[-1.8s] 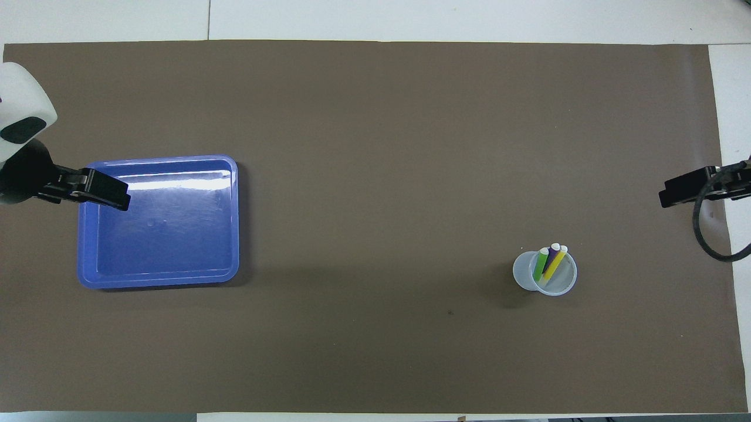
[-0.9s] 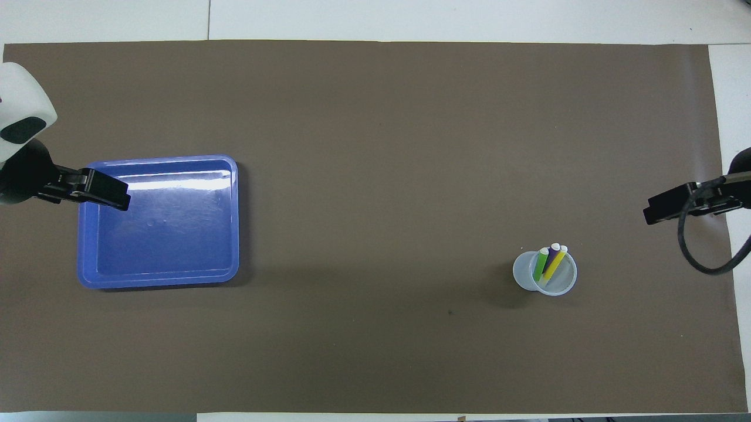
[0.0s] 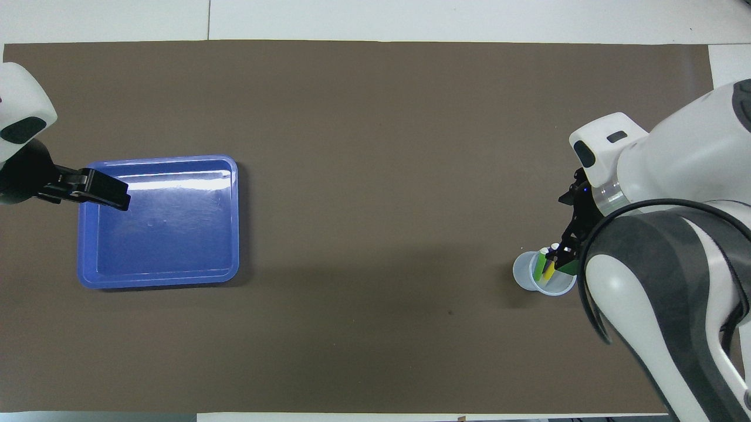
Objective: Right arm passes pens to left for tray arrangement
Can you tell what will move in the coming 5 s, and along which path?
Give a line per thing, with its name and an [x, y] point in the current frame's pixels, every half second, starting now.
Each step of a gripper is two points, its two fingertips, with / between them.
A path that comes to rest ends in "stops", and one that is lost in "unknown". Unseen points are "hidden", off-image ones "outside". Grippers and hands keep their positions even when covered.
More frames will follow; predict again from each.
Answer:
green pen: [540, 265] [540, 265] [540, 265] [540, 265] [539, 266] [539, 268] [539, 270] [544, 268] [562, 262] [529, 246] [448, 232]
robot's left gripper: [122, 202]/[59, 196] [122, 202]/[59, 196] [122, 202]/[59, 196] [122, 202]/[59, 196] [122, 202]/[59, 196] [122, 202]/[59, 196] [122, 202]/[59, 196] [122, 202]/[59, 196] [123, 202]/[60, 196] [113, 202]/[50, 197] [121, 209]/[60, 214]
robot's right gripper: [565, 204]/[552, 255] [546, 209]/[555, 257] [537, 228]/[546, 268] [536, 241]/[545, 277] [536, 248]/[543, 280] [537, 249]/[544, 280] [538, 252]/[543, 273] [541, 258]/[543, 268] [565, 254]/[565, 264] [548, 234]/[541, 242] [470, 215]/[461, 216]

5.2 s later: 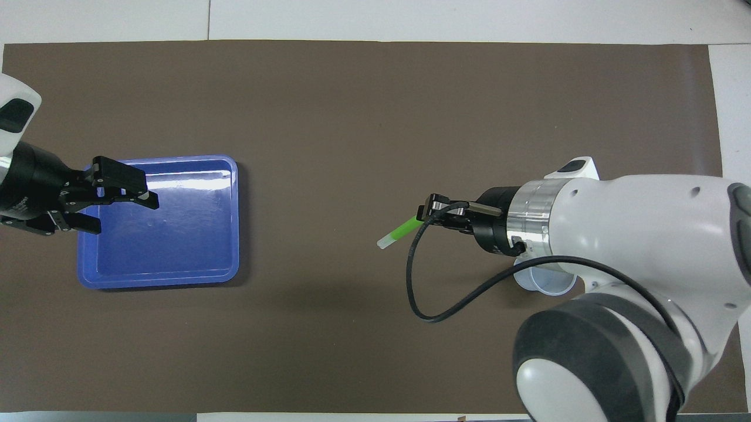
green pen: [405, 229] [339, 222] [288, 242] [274, 251] [276, 250] [276, 250] [276, 250] [276, 247] [277, 243] [278, 237] [272, 215]
robot's left gripper: [151, 202]/[97, 225] [226, 172]/[199, 232] [264, 185]/[264, 249] [263, 211]/[266, 275] [260, 236]/[269, 295] [248, 211]/[265, 267] [259, 210]/[274, 261] [263, 214]/[276, 254] [270, 226]/[276, 244] [271, 229]/[274, 241] [249, 214]/[253, 225]
robot's right gripper: [431, 217]/[422, 214] [366, 218]/[359, 210] [316, 247]/[310, 239] [303, 254]/[296, 246] [303, 253]/[297, 245] [304, 252]/[297, 244] [305, 252]/[298, 244] [305, 252]/[298, 244] [305, 248]/[299, 240] [306, 245]/[300, 237] [357, 283]/[323, 251]

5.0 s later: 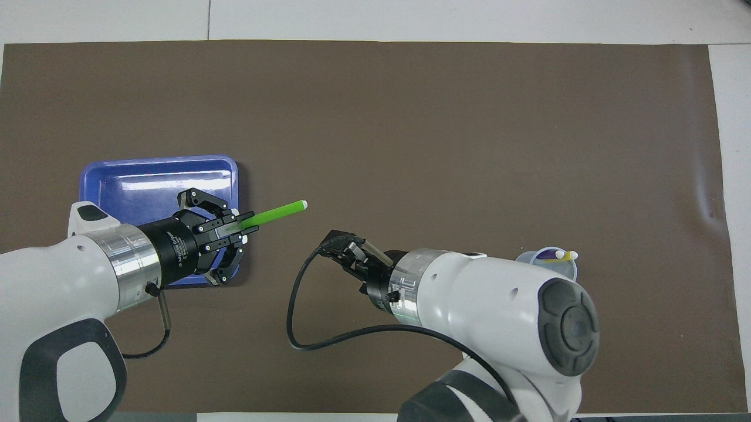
green pen: [272, 215] [242, 198] [189, 207] [174, 223] [191, 236] [196, 240] stops
purple pen: [546, 256] hidden hidden [546, 256] [546, 256] [546, 256] [548, 258] [553, 257] [546, 255] [505, 259] [434, 230]
robot's left gripper: [249, 214]/[253, 225] [216, 194]/[219, 204] [170, 197]/[167, 206] [165, 205]/[157, 208] [192, 222]/[183, 224] [197, 226]/[189, 228] [202, 231]/[190, 232] [213, 224]/[172, 231] [210, 209]/[167, 218] [205, 197]/[160, 220] [212, 171]/[185, 226]
robot's right gripper: [359, 284]/[325, 251] [488, 266]/[438, 261] [555, 237]/[520, 272] [557, 220]/[560, 270] [558, 229]/[569, 272] [554, 239]/[562, 272] [555, 245]/[559, 269] [556, 252]/[557, 260] [571, 250]/[570, 259] [525, 252]/[518, 257] [465, 228]/[456, 227]

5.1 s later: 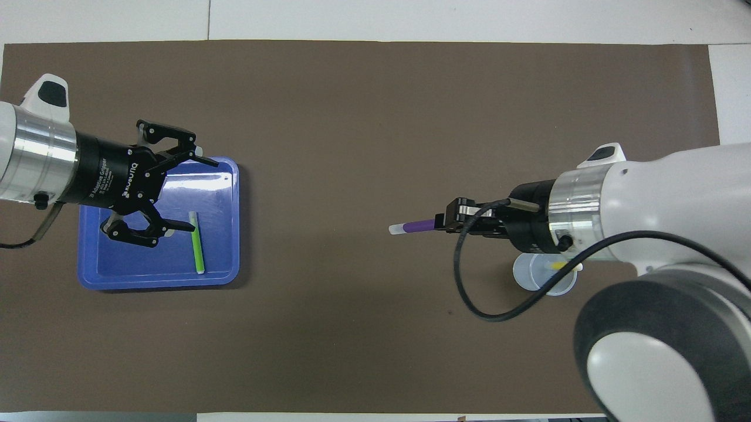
purple pen: [422, 225] [352, 232] [321, 255] [320, 267] [321, 268] [322, 268] [322, 268] [322, 269] [319, 269] [316, 268] [271, 245]
robot's left gripper: [212, 164]/[190, 223] [249, 152]/[252, 219] [276, 191]/[288, 253] [287, 206]/[299, 265] [306, 224]/[315, 281] [312, 241]/[318, 296] [319, 250]/[323, 289] [324, 262]/[326, 276] [325, 263]/[326, 274] [322, 259]/[324, 270] [275, 234]/[275, 244]
robot's right gripper: [447, 226]/[439, 224] [365, 234]/[357, 228] [341, 259]/[332, 253] [339, 273]/[330, 268] [341, 275]/[332, 270] [341, 275]/[332, 270] [342, 276]/[333, 270] [342, 277]/[334, 271] [343, 275]/[335, 270] [381, 291]/[340, 269] [490, 268]/[436, 258]

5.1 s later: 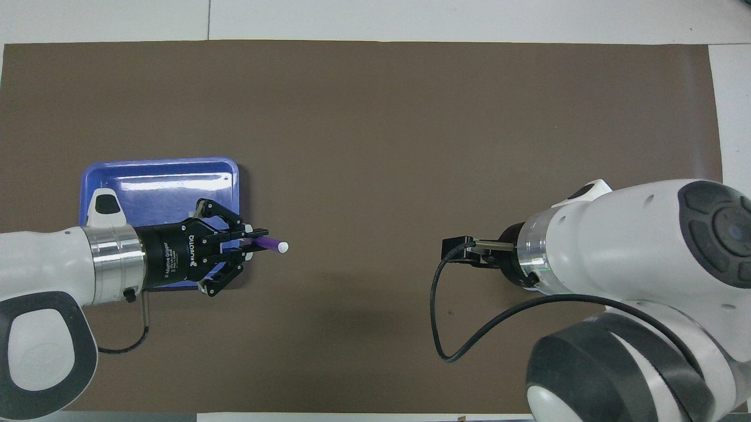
purple pen: [263, 241] [206, 244] [160, 237] [149, 236] [155, 235] [159, 237] stops
yellow pen: hidden [560, 266] [560, 266] [560, 266] [560, 266] [561, 266] [565, 264] [559, 254] [483, 229] [378, 208] [319, 222]
robot's left gripper: [263, 231]/[264, 242] [206, 230]/[202, 238] [163, 228]/[155, 231] [156, 228]/[148, 230] [163, 232]/[155, 233] [170, 232]/[149, 236] [176, 229]/[137, 237] [166, 213]/[123, 222] [190, 195]/[148, 222] [210, 173]/[188, 229] [242, 176]/[234, 241]
robot's right gripper: [505, 264]/[450, 256] [594, 241]/[547, 241] [595, 251]/[557, 252] [590, 262]/[556, 265] [588, 261]/[558, 263] [585, 264]/[559, 266] [579, 264]/[570, 265] [583, 252]/[574, 253] [503, 229]/[494, 227] [393, 212]/[385, 206] [341, 227]/[332, 220]

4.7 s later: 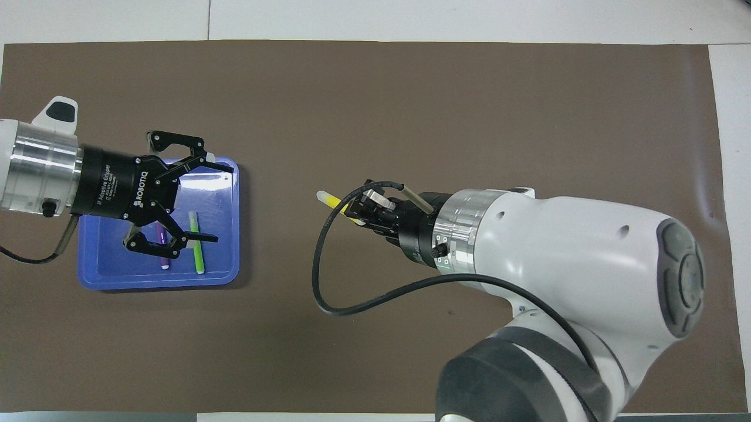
yellow pen: [343, 207] [299, 235] [295, 240] [296, 241] [297, 241] [297, 243] [295, 244] [286, 235] [255, 222] [200, 230] [150, 233]
robot's left gripper: [228, 171]/[214, 234] [254, 177]/[249, 241] [280, 200]/[275, 262] [296, 212]/[296, 271] [296, 217]/[297, 269] [300, 223]/[301, 257] [302, 235]/[303, 246] [295, 228]/[295, 239] [261, 208]/[263, 219] [207, 211]/[205, 221] [143, 226]/[136, 230]
robot's right gripper: [359, 217]/[351, 210] [314, 245]/[305, 240] [309, 252]/[300, 246] [311, 253]/[302, 248] [311, 253]/[302, 248] [312, 253]/[304, 248] [315, 250]/[306, 245] [328, 255]/[301, 238] [414, 235]/[367, 209] [568, 205]/[514, 200] [691, 195]/[625, 194]

